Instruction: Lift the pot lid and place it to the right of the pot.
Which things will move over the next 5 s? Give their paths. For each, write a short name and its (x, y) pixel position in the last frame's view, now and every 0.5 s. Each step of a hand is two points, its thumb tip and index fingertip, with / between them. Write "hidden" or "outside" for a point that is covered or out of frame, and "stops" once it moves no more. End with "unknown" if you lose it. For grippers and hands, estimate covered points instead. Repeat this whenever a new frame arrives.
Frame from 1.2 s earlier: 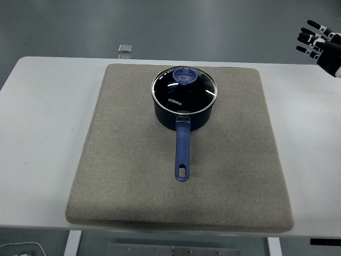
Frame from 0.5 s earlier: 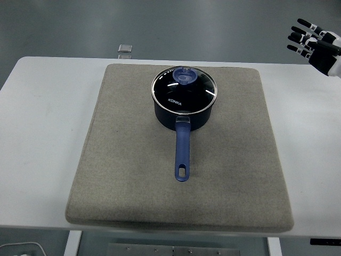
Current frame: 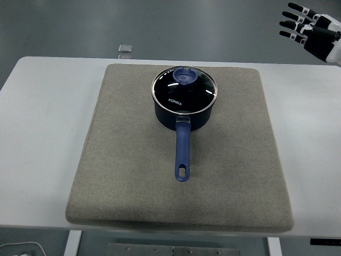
black and white robot hand: (281, 23)/(289, 5) (274, 29)/(277, 6) (257, 42)/(255, 13) (240, 58)/(230, 23) (216, 76)/(198, 43) (201, 85)/(180, 54) (195, 87)/(174, 59) (193, 88)/(175, 63) (190, 88)/(173, 67) (188, 89)/(172, 72) (188, 87)/(173, 70)

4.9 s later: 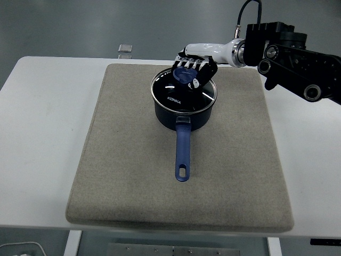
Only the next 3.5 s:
glass pot lid with blue knob: (184, 90) (190, 83) (217, 69) (252, 74) (254, 87) (249, 95) (247, 98) (247, 98)
black and white robot hand: (188, 88)/(172, 71) (194, 80)/(179, 64) (221, 66)/(207, 49) (255, 72)/(245, 54) (256, 85)/(248, 68) (249, 90)/(241, 65) (234, 71)/(231, 44) (226, 45)/(229, 25)

